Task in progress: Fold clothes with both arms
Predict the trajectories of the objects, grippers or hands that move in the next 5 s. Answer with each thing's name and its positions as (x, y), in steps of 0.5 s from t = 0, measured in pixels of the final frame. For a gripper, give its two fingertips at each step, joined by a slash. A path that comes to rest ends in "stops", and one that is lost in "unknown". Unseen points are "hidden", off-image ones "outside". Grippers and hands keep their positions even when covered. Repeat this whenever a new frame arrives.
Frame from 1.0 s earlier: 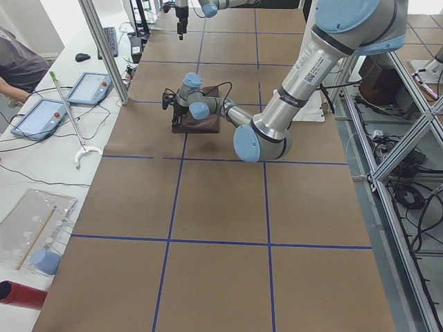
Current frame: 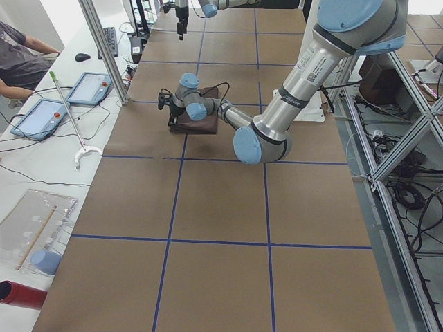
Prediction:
robot's left gripper: (170, 125)/(170, 125) (168, 126)/(168, 125) (160, 131)/(163, 120) (136, 154)/(148, 141) (127, 180)/(146, 167) (144, 215)/(162, 198) (157, 227)/(172, 207) (181, 239)/(195, 217) (189, 242)/(199, 218) stops
robot's right gripper: (182, 42)/(185, 36) (183, 42)/(186, 36) (188, 37)/(190, 32) (194, 21)/(195, 16) (210, 8)/(210, 3) (217, 8)/(217, 2) (222, 9)/(222, 5) (222, 7)/(222, 3) (222, 4)/outside outside (225, 1)/outside

